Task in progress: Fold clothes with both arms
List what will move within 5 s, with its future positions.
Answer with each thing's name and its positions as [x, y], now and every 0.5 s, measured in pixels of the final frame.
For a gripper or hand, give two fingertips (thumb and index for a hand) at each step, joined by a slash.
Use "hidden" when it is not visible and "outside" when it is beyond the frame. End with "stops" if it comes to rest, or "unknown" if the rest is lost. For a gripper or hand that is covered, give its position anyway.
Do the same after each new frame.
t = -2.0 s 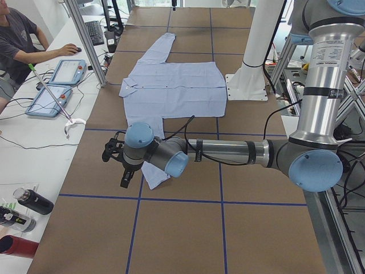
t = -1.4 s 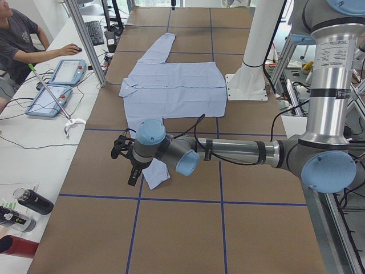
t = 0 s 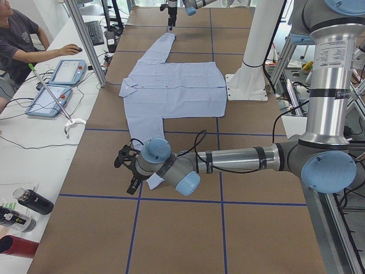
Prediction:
hand on the left: [74, 47]/[80, 49] [74, 47]/[80, 49] [74, 47]/[80, 49] [68, 45]/[74, 46] [59, 43]/[65, 43] [23, 64]/[25, 68] [9, 73]/[10, 78] [11, 74]/[12, 79] [15, 72]/[17, 77] [22, 69]/[25, 73] [29, 66]/[32, 69]
robot's left gripper: [131, 188]/[141, 170] [132, 187]/[140, 168] [132, 178]/[140, 160] [132, 175]/[141, 158] [132, 175]/[140, 157] [132, 174]/[141, 157] [132, 173]/[141, 155] [133, 173]/[142, 155] [137, 174]/[145, 156] [140, 171]/[147, 153] [143, 170]/[150, 152]
robot's right gripper: [171, 31]/[174, 27] [171, 36]/[174, 31] [172, 36]/[177, 32] [173, 35]/[177, 32] [172, 35]/[176, 32] [171, 35]/[175, 33] [171, 35]/[172, 35] [163, 35]/[163, 35] [155, 51]/[155, 51] [151, 68]/[151, 68] [150, 80]/[150, 79]

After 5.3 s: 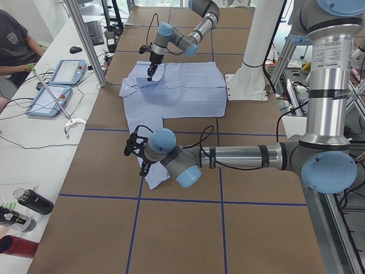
hand on the right: outside outside outside outside [1, 10]/[1, 3] outside [2, 23]/[1, 18] [30, 34]/[32, 32] [48, 42]/[52, 42] stops
robot's left gripper: [143, 170]/[150, 152] [143, 169]/[150, 151] [143, 169]/[150, 151] [143, 168]/[150, 150] [143, 175]/[148, 157] [141, 182]/[143, 164] [148, 186]/[149, 169] [157, 185]/[156, 170] [161, 185]/[160, 173] [160, 178]/[160, 177] [150, 147]/[150, 147]
robot's right gripper: [149, 81]/[149, 81] [148, 83]/[148, 83] [147, 84]/[147, 83] [146, 85]/[151, 81] [149, 81]/[156, 78] [154, 70]/[161, 67] [154, 62]/[161, 59] [154, 56]/[162, 54] [155, 55]/[163, 53] [154, 54]/[162, 52] [153, 46]/[161, 44]

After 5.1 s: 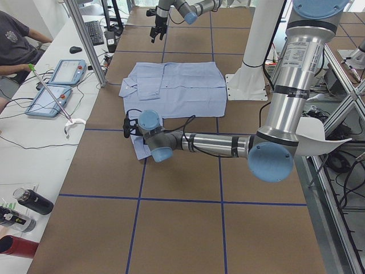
light blue shirt: [169, 96] [171, 93] [173, 91] stops
robot's left gripper: [146, 135]/[146, 135] [146, 89]/[146, 89] [155, 61]/[155, 61] [159, 58]/[159, 58] [161, 59]/[160, 53] [167, 57]/[164, 44] [175, 68]/[173, 54] [176, 76]/[175, 61] [177, 73]/[177, 58] stops
robot's right gripper: [153, 43]/[160, 41] [155, 32]/[160, 28] [156, 29]/[161, 25] [156, 29]/[161, 25] [157, 29]/[161, 24] [163, 36]/[169, 32] [185, 52]/[193, 49] [206, 59]/[213, 56] [209, 60]/[216, 57] [210, 63]/[217, 61] [211, 64]/[216, 62]

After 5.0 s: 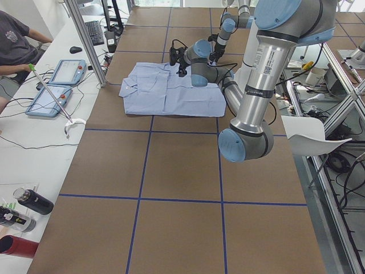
hand on the right: [48, 42]/[52, 42] [48, 42]/[52, 42] [32, 51]/[35, 52] [14, 60]/[16, 65] [0, 66]/[1, 72] [0, 62]/[1, 67] [0, 62]/[1, 67] [0, 63]/[1, 68] [0, 64]/[1, 69] stops
robot's left gripper: [177, 73]/[177, 58] [178, 74]/[177, 58] [195, 86]/[191, 72] [217, 103]/[211, 92] [223, 113]/[217, 103] [226, 117]/[221, 108] [226, 117]/[221, 110] [225, 117]/[221, 111] [223, 117]/[221, 112] [222, 110]/[222, 110] [223, 103]/[223, 102]

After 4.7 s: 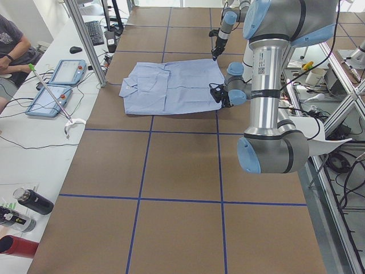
light blue shirt: [173, 88] [171, 87] [168, 87] [165, 86] [162, 86] [159, 86] [156, 87] [154, 87] [152, 86] stops
robot's left gripper: [223, 107]/[223, 107] [221, 99]/[221, 99] [204, 92]/[204, 92] [197, 90]/[197, 90] [194, 91]/[194, 91] [185, 93]/[185, 93] [168, 96]/[167, 96] [153, 104]/[153, 104] [142, 106]/[142, 106] [134, 105]/[134, 105] [129, 105]/[129, 105]
robot's right gripper: [214, 60]/[214, 60] [214, 56]/[214, 56] [205, 50]/[205, 50] [197, 45]/[197, 45] [192, 44]/[192, 44] [181, 44]/[181, 44] [167, 45]/[167, 46] [157, 48]/[157, 48] [148, 51]/[149, 51] [142, 51]/[142, 51] [140, 54]/[140, 54]

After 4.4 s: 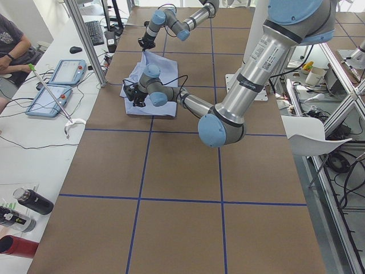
light blue shirt: [151, 86] [151, 87] [151, 89] [151, 89] [151, 89] [151, 89] [151, 89] [151, 89] [151, 89] [151, 89] [166, 84]
robot's left gripper: [135, 105]/[135, 105] [130, 105]/[129, 105] [128, 108]/[128, 108] [128, 109]/[127, 108] [123, 107]/[121, 103] stops
robot's right gripper: [143, 51]/[144, 51] [140, 53]/[140, 53] [140, 57]/[140, 58] [140, 58]/[142, 59] [140, 54]/[150, 57] [163, 53]/[174, 54] [171, 57]/[181, 58] [168, 61]/[178, 62] [168, 62]/[176, 62] [171, 63]/[171, 63] [177, 60]/[177, 60]

